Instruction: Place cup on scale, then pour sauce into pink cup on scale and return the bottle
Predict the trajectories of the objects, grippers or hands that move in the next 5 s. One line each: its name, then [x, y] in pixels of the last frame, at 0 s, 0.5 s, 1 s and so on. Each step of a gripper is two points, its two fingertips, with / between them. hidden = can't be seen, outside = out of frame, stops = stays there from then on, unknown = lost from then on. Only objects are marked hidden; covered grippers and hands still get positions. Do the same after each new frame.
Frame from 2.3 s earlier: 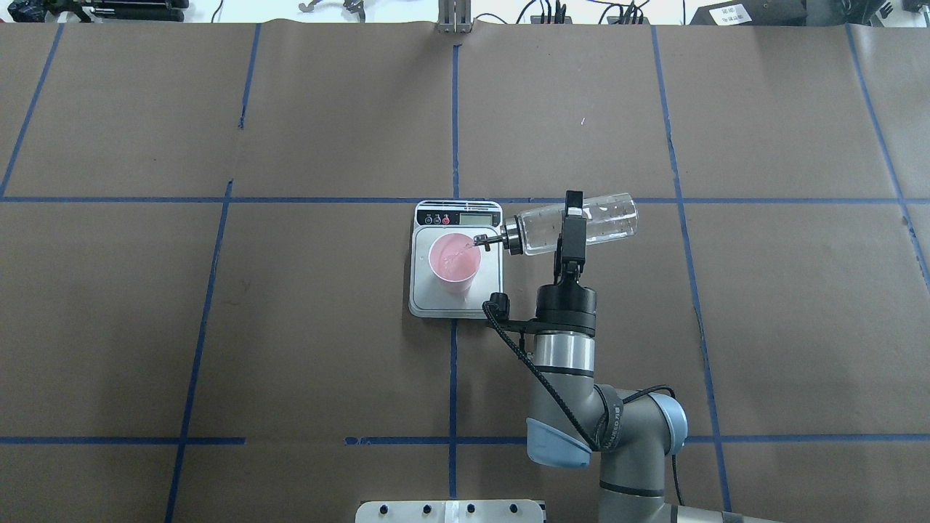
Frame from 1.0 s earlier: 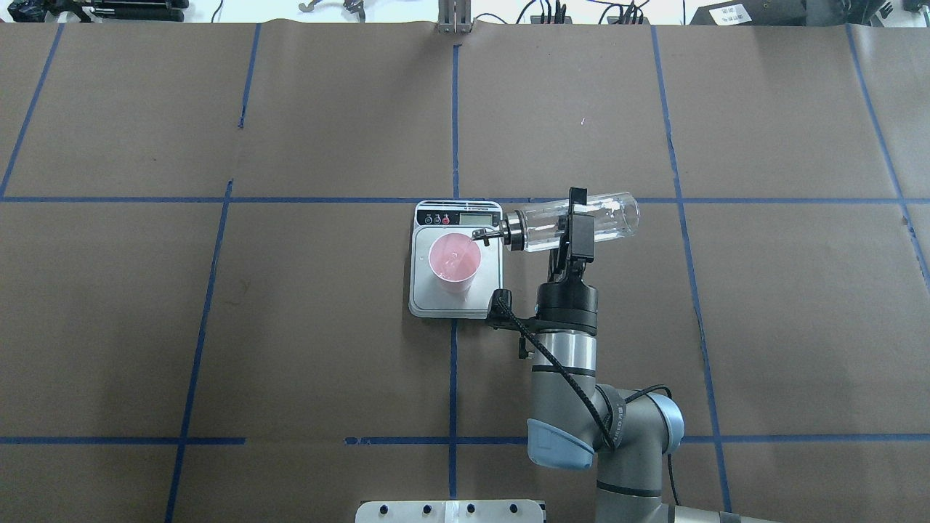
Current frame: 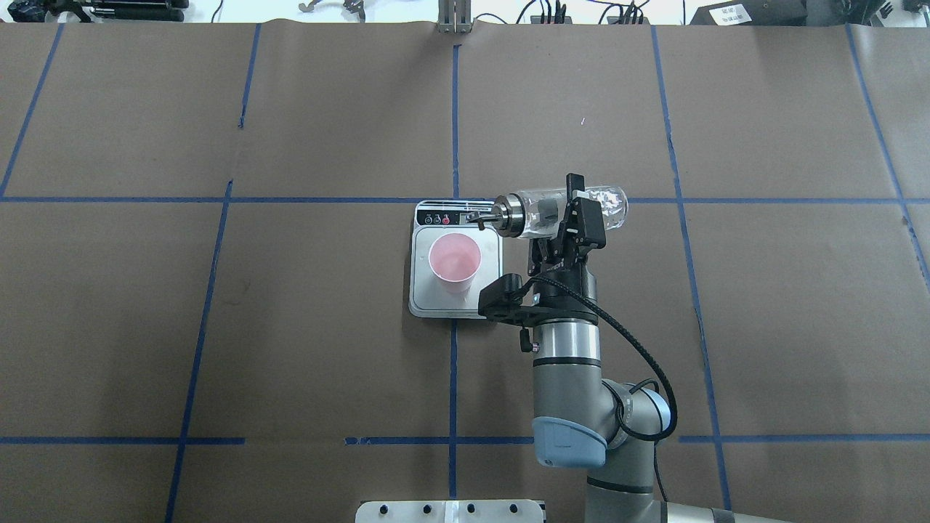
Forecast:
clear glass sauce bottle with metal spout: [559, 212] [567, 204] [576, 202] [578, 201] [585, 184] [596, 157] [619, 128] [642, 111] [670, 109] [706, 108] [738, 118]
robot's right gripper: [550, 197]/[573, 177] [552, 188]/[586, 169] [557, 185]/[598, 168] [558, 184]/[601, 167] [564, 173]/[607, 156] [582, 144]/[622, 123] [601, 115]/[639, 88] [624, 107]/[661, 76] [645, 112]/[682, 79] [673, 115]/[714, 82] [698, 132]/[741, 106]

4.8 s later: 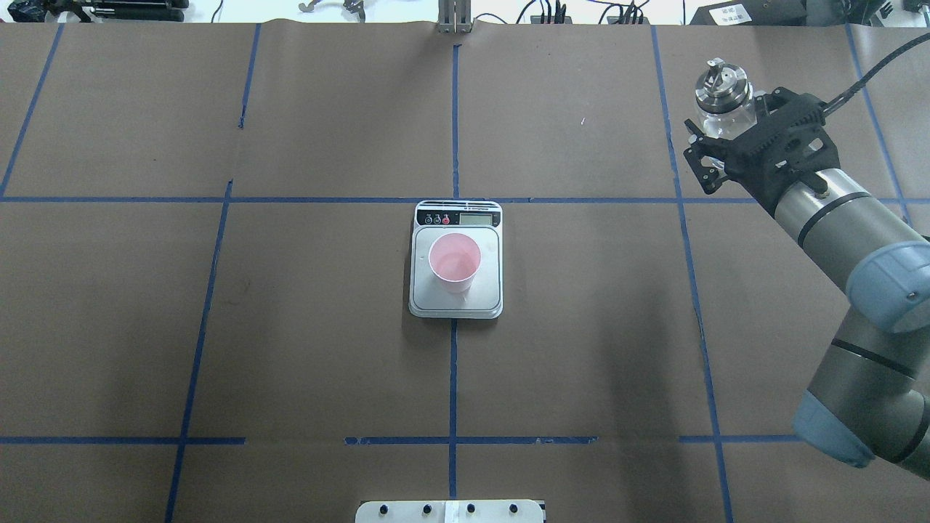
clear glass sauce bottle with metal spout: [727, 109] [755, 130] [778, 147] [783, 164] [761, 183] [736, 203] [721, 216] [722, 220] [722, 223] stops
robot's right gripper: [687, 124]/[729, 94] [708, 139]/[751, 120] [734, 146]/[775, 139] [743, 156]/[784, 154] [724, 187]/[764, 184] [700, 203]/[739, 200] [684, 211]/[722, 207] [686, 214]/[725, 210] [687, 216]/[725, 212] [684, 219]/[722, 215] [681, 221]/[718, 217]

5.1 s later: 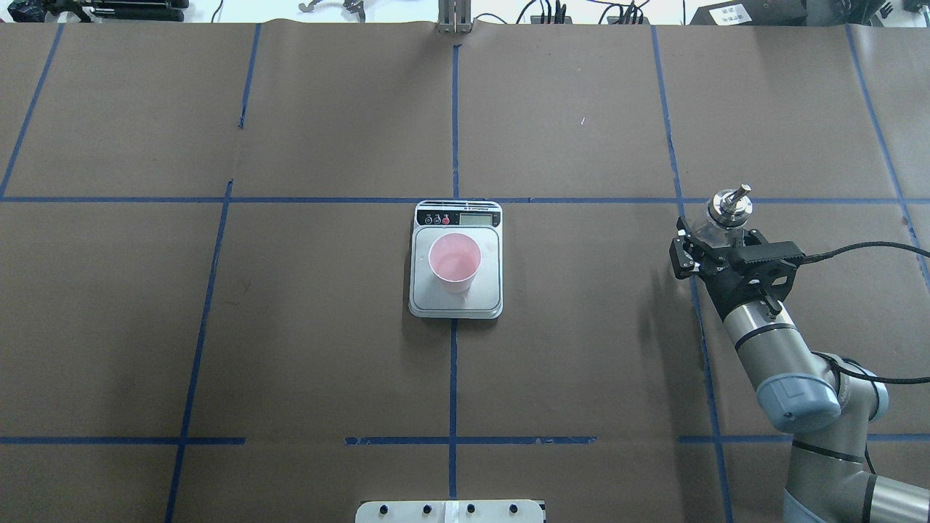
robot's right gripper: [680, 221]/[718, 217] [679, 220]/[717, 216] [676, 220]/[716, 215] [670, 224]/[724, 218] [675, 226]/[729, 219] [674, 232]/[728, 226] [675, 239]/[729, 232] [685, 250]/[741, 242] [683, 271]/[738, 261] [691, 295]/[745, 284] [697, 285]/[753, 275]

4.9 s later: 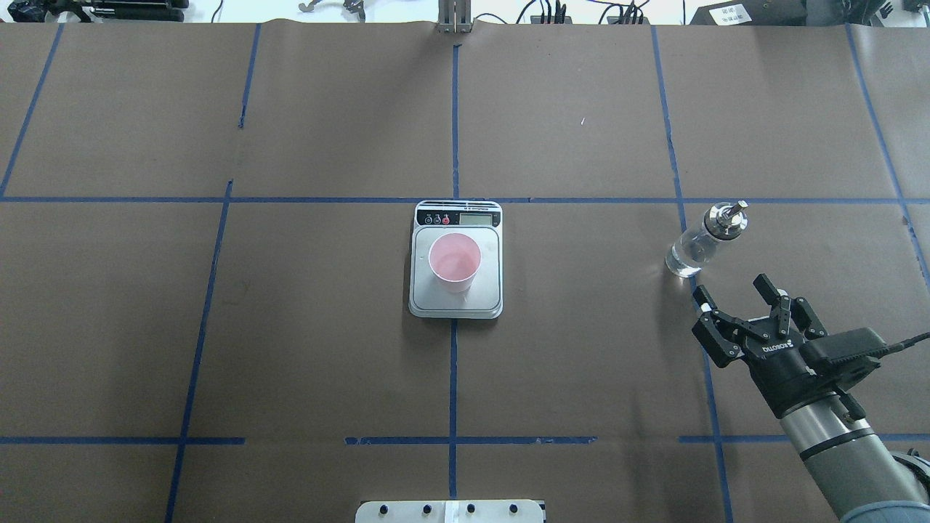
robot's right gripper: [697, 287]/[753, 277] [688, 270]/[751, 258] [688, 245]/[757, 232] [703, 192]/[776, 177] [773, 129]/[848, 109] [870, 107]/outside outside outside outside outside outside

